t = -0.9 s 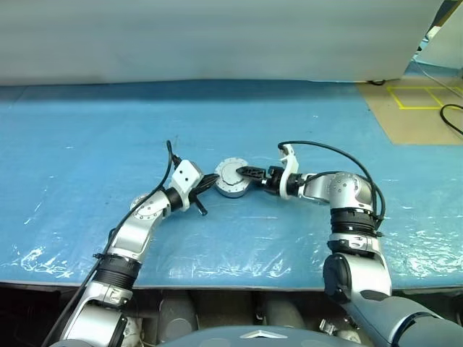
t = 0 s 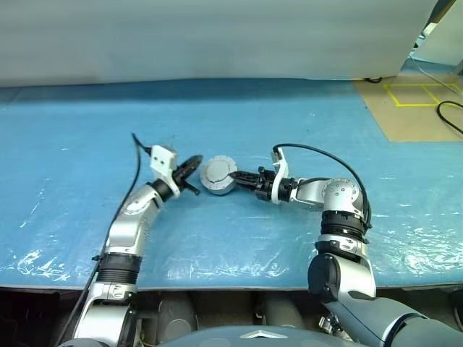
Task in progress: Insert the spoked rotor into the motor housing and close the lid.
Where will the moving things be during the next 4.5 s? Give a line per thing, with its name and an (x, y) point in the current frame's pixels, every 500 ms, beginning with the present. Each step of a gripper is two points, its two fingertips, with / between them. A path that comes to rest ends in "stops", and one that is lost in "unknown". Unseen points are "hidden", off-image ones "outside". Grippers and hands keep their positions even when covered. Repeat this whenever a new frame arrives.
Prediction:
round gray motor housing: (219, 175) (218, 155) (214, 143) (210, 143) (212, 140) (214, 138) (169, 140) (131, 148) (128, 155) (118, 159)
left gripper: (202, 156)/(200, 161) (192, 166)/(191, 171) (209, 153)/(207, 160) (218, 143)/(216, 154) (213, 137)/(211, 149) (214, 134)/(212, 147) (168, 135)/(168, 147) (129, 142)/(131, 153) (124, 148)/(126, 160) (106, 151)/(111, 163)
right gripper: (229, 174)/(231, 182) (232, 150)/(234, 159) (229, 141)/(231, 150) (221, 151)/(224, 158) (222, 149)/(224, 157) (222, 148)/(224, 156) (220, 143)/(223, 153) (220, 141)/(224, 151) (219, 144)/(220, 154) (223, 158)/(213, 166)

